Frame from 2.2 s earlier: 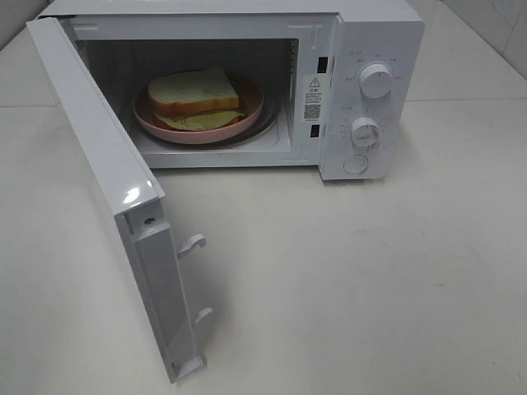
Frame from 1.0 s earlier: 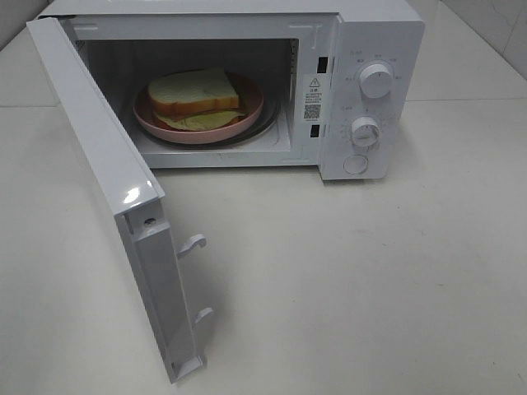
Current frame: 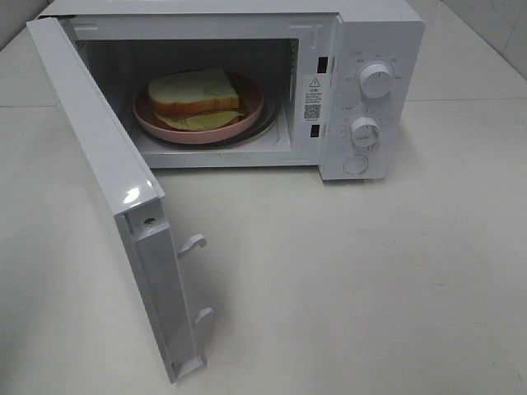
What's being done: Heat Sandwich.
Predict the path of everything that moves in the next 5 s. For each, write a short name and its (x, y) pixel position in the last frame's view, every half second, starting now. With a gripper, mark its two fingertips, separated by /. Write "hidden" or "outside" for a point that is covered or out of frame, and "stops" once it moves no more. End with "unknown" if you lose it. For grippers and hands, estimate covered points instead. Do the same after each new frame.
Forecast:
white microwave door: (112, 188) (112, 188) (112, 188) (112, 188) (112, 188) (149, 169) (177, 141) (189, 119) (191, 107) (191, 103) (191, 101)
left gripper: outside outside outside outside (46, 151)/(50, 159) (104, 142)/(108, 150) (152, 118)/(157, 125) (210, 96)/(216, 101) (257, 80)/(263, 84) (282, 75)/(288, 79) (291, 76)/(297, 79)

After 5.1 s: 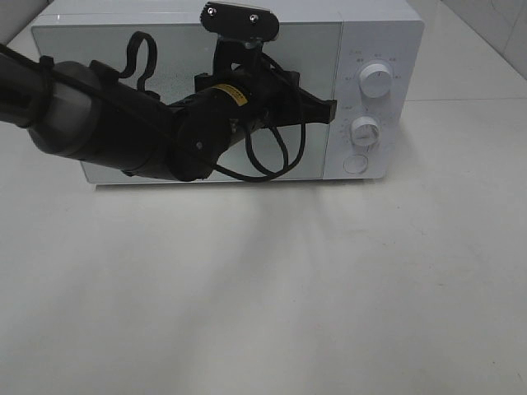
left gripper: (291, 77)/(298, 80) (291, 78)/(298, 81) (283, 79)/(290, 82) (273, 91)/(279, 95) (249, 120)/(258, 126) (216, 155)/(229, 163) outside outside outside outside outside

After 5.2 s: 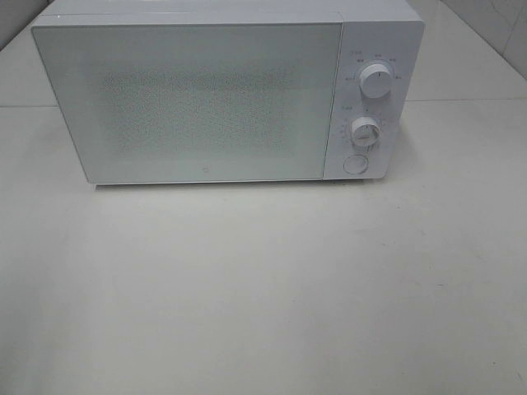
right gripper: outside outside outside outside outside outside outside outside outside (478, 73)/(525, 66) (438, 107)/(511, 101)

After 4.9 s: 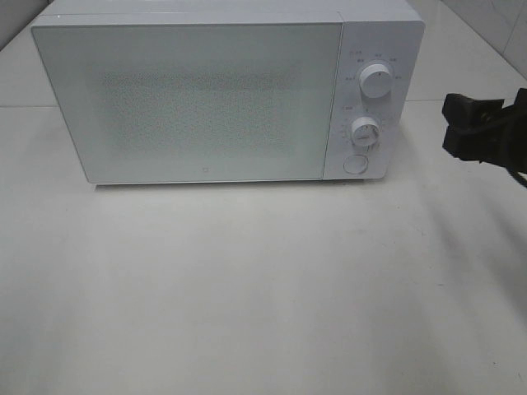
right gripper: (448, 100)/(521, 94) (399, 134)/(470, 129) (378, 159)/(449, 161) (372, 165)/(442, 168) (359, 155)/(423, 157) (346, 140)/(402, 141) (337, 129)/(390, 129) (333, 127)/(386, 128) (340, 129)/(382, 130) (351, 129)/(378, 131) (351, 128)/(378, 132)

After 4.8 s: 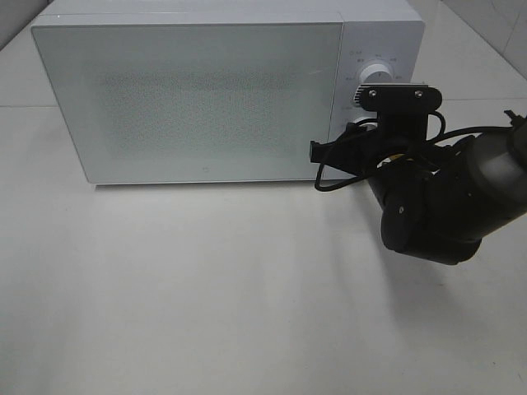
right gripper: (351, 129)/(378, 131) (352, 126)/(377, 134) (356, 121)/(373, 140) (362, 118)/(367, 144) (367, 118)/(362, 144) (363, 112)/(353, 152) (356, 105)/(344, 163) (352, 100)/(339, 170) (351, 97)/(346, 171) (334, 120)/(359, 179) (317, 175)/(348, 173)

